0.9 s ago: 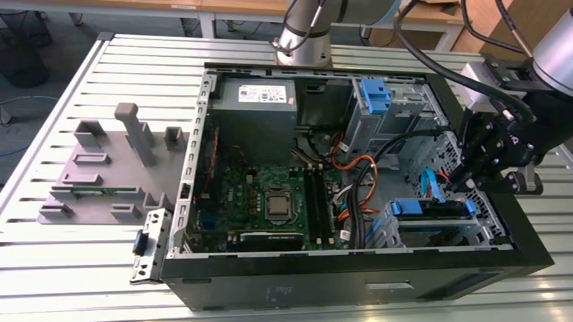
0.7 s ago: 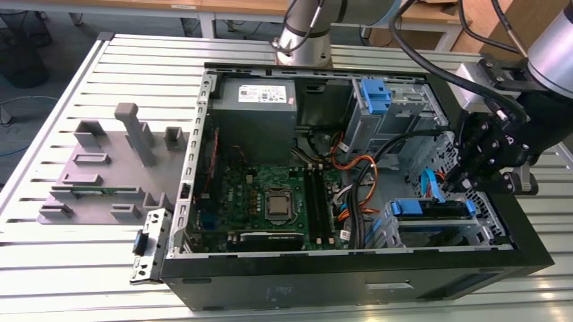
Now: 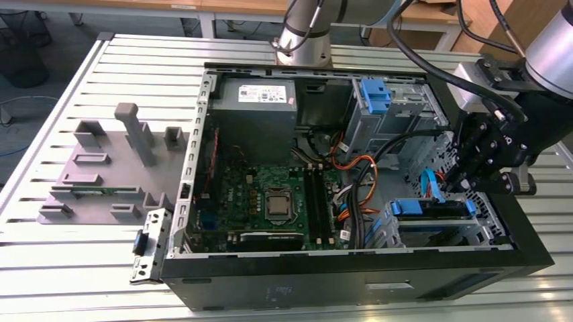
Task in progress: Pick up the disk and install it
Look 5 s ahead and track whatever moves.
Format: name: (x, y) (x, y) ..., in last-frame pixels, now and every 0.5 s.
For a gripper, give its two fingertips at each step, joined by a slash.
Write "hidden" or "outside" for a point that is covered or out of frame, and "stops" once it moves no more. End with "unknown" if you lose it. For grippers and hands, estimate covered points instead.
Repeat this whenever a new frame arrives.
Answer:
gripper: (442, 187)/(446, 196) (443, 189)/(445, 194) (443, 189)/(445, 194) (444, 191)/(445, 195) (445, 195)/(447, 199) (445, 196)/(447, 200) (447, 200)/(449, 204) stops

